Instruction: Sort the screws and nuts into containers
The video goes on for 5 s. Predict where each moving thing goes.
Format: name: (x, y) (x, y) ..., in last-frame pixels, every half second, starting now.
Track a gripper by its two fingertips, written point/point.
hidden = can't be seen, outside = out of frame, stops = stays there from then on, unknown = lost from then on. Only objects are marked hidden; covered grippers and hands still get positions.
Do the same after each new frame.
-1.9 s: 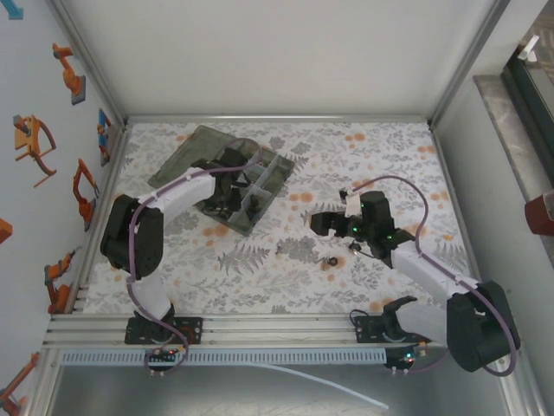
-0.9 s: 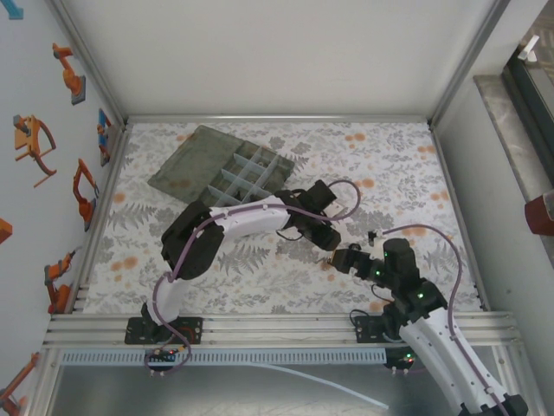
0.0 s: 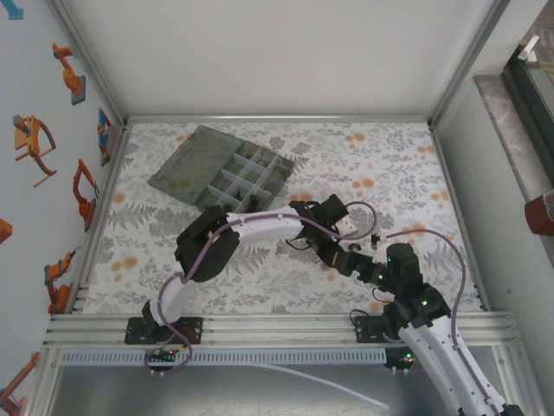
brass screw: (323, 265) hidden hidden hidden (291, 260) (281, 262) (277, 263) (273, 264) (269, 265) hidden hidden
thin metal screw: (319, 261) hidden hidden hidden (302, 262) (296, 262) (295, 262) (293, 262) (293, 262) (293, 262) hidden
grey screw: hidden hidden hidden hidden (279, 275) (281, 285) (288, 290) (294, 294) stops
robot's left gripper: (331, 251)/(340, 262) (333, 255)/(338, 267) (335, 253)/(338, 259) (318, 229)/(322, 233) (253, 199)/(259, 200) (233, 206)/(239, 206) (225, 194)/(231, 194) (216, 203)/(225, 203) (243, 218)/(256, 222) (267, 254)/(273, 264) (276, 273)/(279, 280)
robot's right gripper: (335, 257)/(355, 262) (335, 257)/(355, 263) (335, 257)/(356, 262) (330, 252)/(352, 258) (309, 228)/(329, 233) (298, 229)/(318, 233) (294, 227)/(315, 230) (299, 232)/(321, 234) (307, 246)/(329, 248) (315, 261)/(337, 263) (318, 263)/(339, 266)

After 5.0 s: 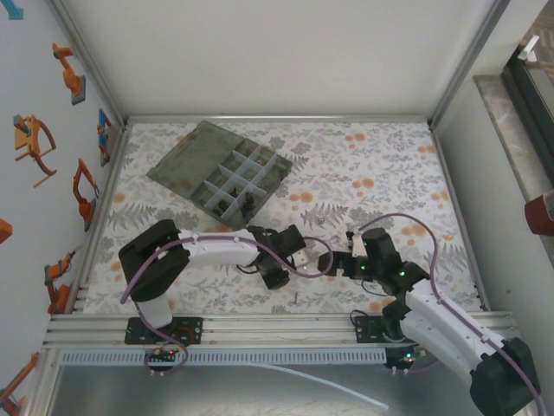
robot's left gripper: (276, 273)/(279, 280) (276, 274)/(277, 274) (274, 246)/(274, 246) (275, 183)/(275, 183) (267, 172)/(267, 172) (267, 171)/(270, 173) (280, 190)/(283, 193) (293, 253)/(295, 258) (293, 261)/(295, 264) (293, 261)/(293, 262) (292, 238)/(292, 238)
robot's right gripper: (318, 263)/(339, 266) (319, 264)/(340, 267) (310, 250)/(332, 252) (294, 213)/(314, 216) (289, 200)/(309, 203) (290, 200)/(310, 203) (305, 224)/(326, 225) (316, 246)/(337, 248) (320, 252)/(340, 254) (320, 254)/(341, 256) (317, 247)/(338, 249)

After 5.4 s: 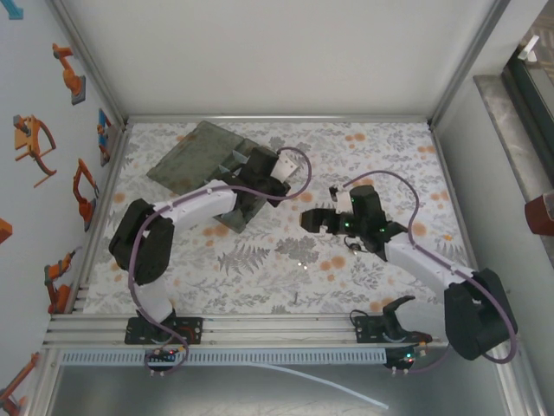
small dark screw: (279, 250) (279, 250) (279, 250) (279, 250) (279, 250) hidden hidden hidden hidden hidden (247, 151)
robot's left gripper: (285, 185)/(285, 185) (265, 174)/(265, 174) (267, 173)/(270, 175) (263, 192)/(268, 196) (277, 242)/(282, 249) (281, 248)/(285, 253) (284, 238)/(284, 239) (258, 164)/(258, 164) (252, 169)/(254, 169) (256, 166)/(262, 168) (275, 208)/(282, 212)
robot's right gripper: (301, 218)/(321, 219) (296, 209)/(316, 210) (296, 209)/(316, 211) (306, 226)/(327, 227) (311, 237)/(332, 237) (313, 240)/(334, 239) (310, 235)/(331, 236) (292, 194)/(312, 196) (286, 187)/(304, 189) (292, 193)/(311, 194) (315, 231)/(336, 231)

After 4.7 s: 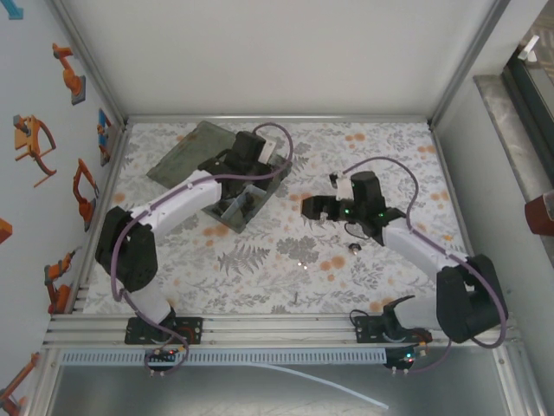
shiny wing nut: (302, 265) (302, 265) (302, 265) hidden hidden hidden hidden hidden hidden hidden (248, 176)
robot's left gripper: (262, 167)/(269, 170) (283, 220)/(290, 225) (296, 250)/(305, 257) (299, 257)/(308, 266) (301, 259)/(307, 266) (302, 254)/(304, 257) (284, 211)/(286, 212) (250, 171)/(252, 171) (247, 165)/(254, 167) (259, 170)/(271, 175) (235, 192)/(262, 203)
robot's right gripper: (302, 206)/(322, 206) (317, 233)/(339, 234) (323, 246)/(345, 251) (325, 248)/(345, 252) (325, 248)/(346, 251) (325, 248)/(346, 252) (317, 239)/(339, 244) (297, 203)/(316, 207) (296, 200)/(316, 204) (312, 213)/(334, 216) (319, 217)/(333, 217)

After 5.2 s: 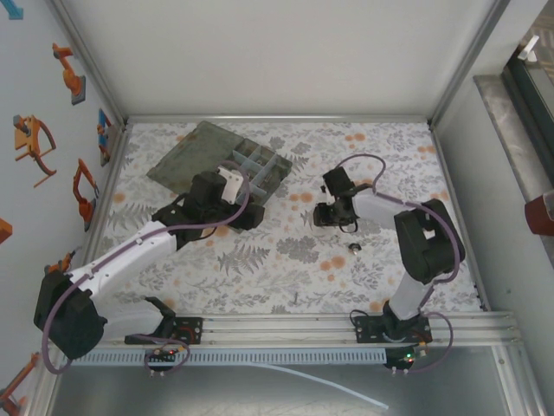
robot's left gripper: (232, 198)/(259, 208) (232, 200)/(259, 210) (231, 200)/(258, 210) (230, 202)/(257, 212) (230, 201)/(257, 211) (214, 191)/(244, 195) (220, 188)/(248, 188) (217, 193)/(244, 192) (220, 191)/(247, 192) (264, 228)/(287, 238) (291, 274)/(309, 280)
robot's right gripper: (318, 221)/(329, 221) (320, 220)/(327, 220) (321, 222)/(326, 222) (320, 229)/(330, 228) (321, 226)/(326, 225) (293, 181)/(297, 180) (267, 162)/(271, 161) (259, 156)/(264, 155) (260, 154)/(268, 153) (302, 192)/(322, 189) (328, 252)/(351, 253)

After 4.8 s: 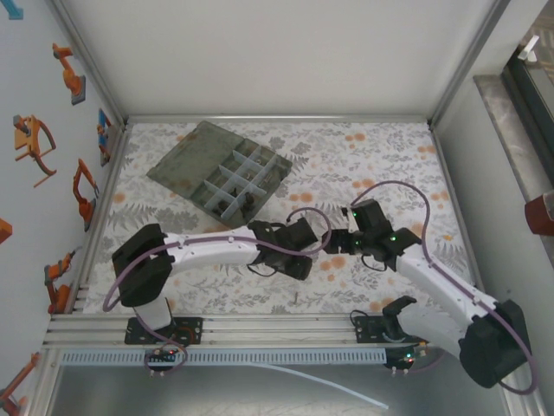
robot's left gripper: (284, 260)/(303, 268) (292, 288)/(307, 292) (293, 293)/(298, 295) (279, 270)/(279, 270) (249, 181)/(249, 181) (262, 172)/(262, 172) (267, 171)/(274, 172) (278, 188)/(289, 192) (252, 201)/(280, 210) (252, 203)/(279, 213) (248, 197)/(276, 206)
robot's right gripper: (325, 242)/(347, 241) (328, 260)/(350, 263) (326, 261)/(349, 263) (323, 261)/(347, 263) (290, 213)/(311, 214) (280, 189)/(300, 191) (285, 191)/(304, 193) (319, 224)/(340, 227) (330, 236)/(343, 236) (332, 239)/(339, 239) (333, 237)/(334, 237)

